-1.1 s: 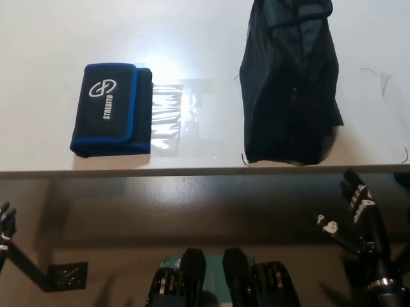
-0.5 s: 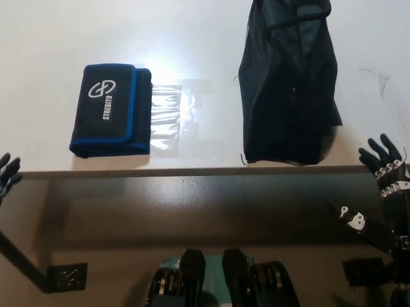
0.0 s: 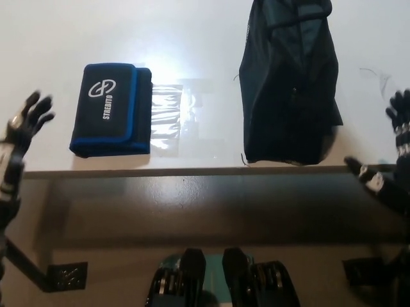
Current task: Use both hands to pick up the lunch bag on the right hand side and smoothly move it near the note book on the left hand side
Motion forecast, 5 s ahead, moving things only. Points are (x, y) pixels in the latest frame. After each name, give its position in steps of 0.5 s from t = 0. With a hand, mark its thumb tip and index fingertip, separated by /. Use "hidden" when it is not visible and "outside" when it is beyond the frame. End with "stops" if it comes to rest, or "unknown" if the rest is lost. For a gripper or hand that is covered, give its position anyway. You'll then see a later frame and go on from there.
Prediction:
dark lunch bag: (290, 77) (290, 77) (290, 77) (290, 77) (289, 76) (280, 75) (258, 74) (223, 73) (190, 75) (176, 77) (174, 77)
left robot hand: (18, 160)/(37, 93) (85, 91)/(103, 37) (158, 38)/(172, 4) (200, 25)/(213, 2) (229, 32)/(241, 14) (243, 30)/(247, 25) (231, 25)/(232, 20) (191, 18)/(194, 10) (144, 14)/(150, 2) (123, 10)/(129, 0) (122, 9)/(127, 0)
right robot hand: (347, 160)/(408, 91) (353, 99)/(407, 39) (348, 54)/(400, 6) (340, 31)/(386, 0) (328, 21)/(367, 0) (321, 12)/(338, 2) (304, 9)/(300, 5) (268, 7)/(265, 2) (230, 1)/(227, 0) (213, 1)/(211, 0) (211, 1)/(209, 0)

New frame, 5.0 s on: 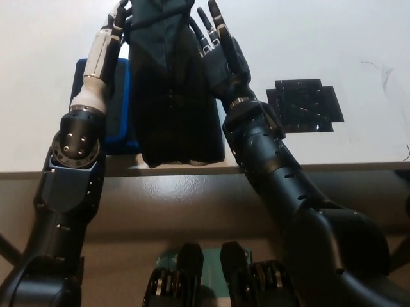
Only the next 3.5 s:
dark lunch bag: (174, 77) (186, 79) stops
left robot hand: (122, 9)/(127, 0) (110, 13)/(116, 2) (89, 36)/(99, 20) (63, 85)/(79, 63) (27, 176)/(45, 148) (24, 218)/(41, 190) (36, 225)/(53, 201) (41, 224)/(58, 201)
right robot hand: (211, 1)/(209, 0) (234, 0)/(232, 0) (298, 21)/(298, 5) (345, 71)/(358, 32) (345, 173)/(379, 118) (312, 214)/(345, 159) (304, 219)/(336, 169) (300, 219)/(332, 170)

